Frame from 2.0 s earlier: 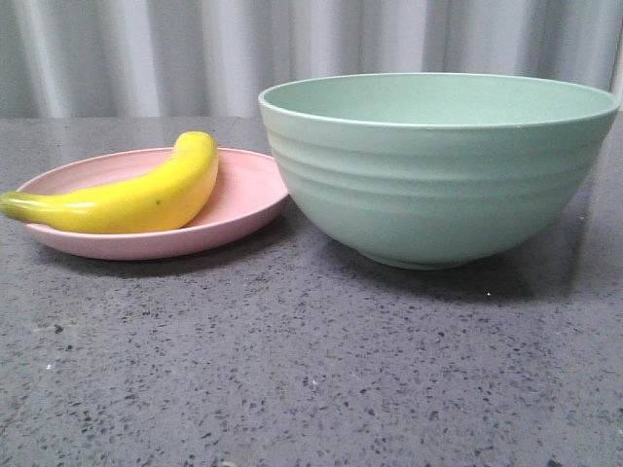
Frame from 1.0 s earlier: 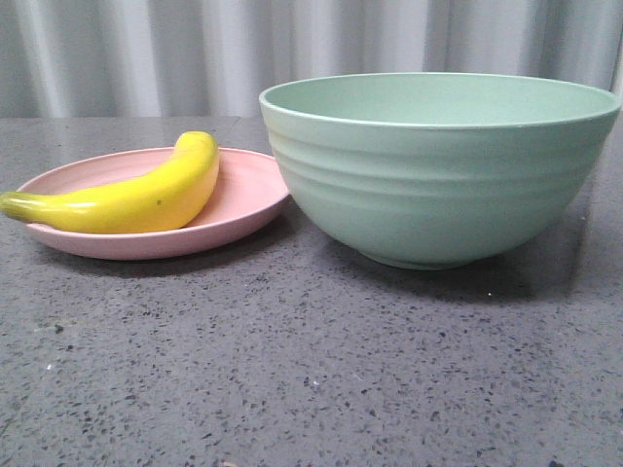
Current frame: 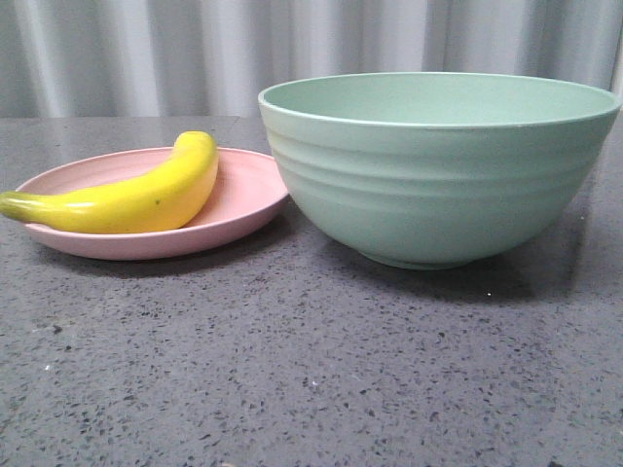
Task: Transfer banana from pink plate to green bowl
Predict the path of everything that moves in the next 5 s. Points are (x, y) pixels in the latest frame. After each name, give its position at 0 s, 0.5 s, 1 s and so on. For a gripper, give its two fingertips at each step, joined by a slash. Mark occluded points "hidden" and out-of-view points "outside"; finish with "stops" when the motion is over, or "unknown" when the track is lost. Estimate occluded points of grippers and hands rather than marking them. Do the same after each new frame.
yellow banana: (136, 197) (136, 197) (136, 197) (136, 197) (136, 197) (136, 197) (136, 197) (137, 197) (138, 192) (175, 142) (252, 49)
black robot gripper: outside outside outside outside outside outside (168, 185)/(101, 175) (189, 207)/(130, 189) (185, 205)/(138, 184) (233, 150)/(183, 130) (328, 50)/(274, 31)

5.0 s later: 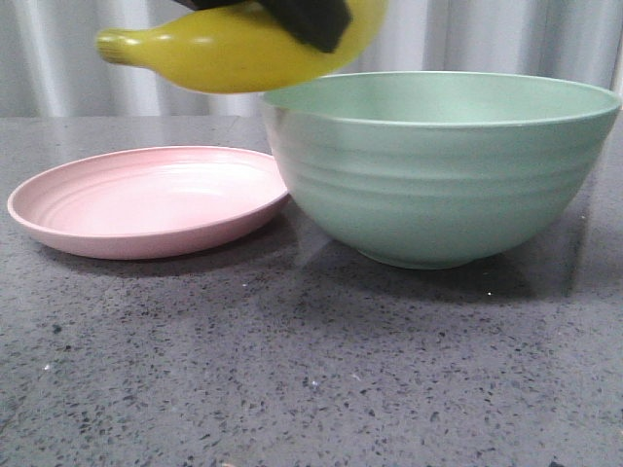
yellow banana: (255, 46) (292, 45) (307, 43) (323, 41) (382, 52) (415, 90) (428, 141) stops
black robot gripper: (332, 46)/(277, 27) (378, 34)/(352, 23) (397, 20)/(404, 19) (416, 6)/(456, 14) outside outside (441, 0)/(500, 23) outside outside outside outside

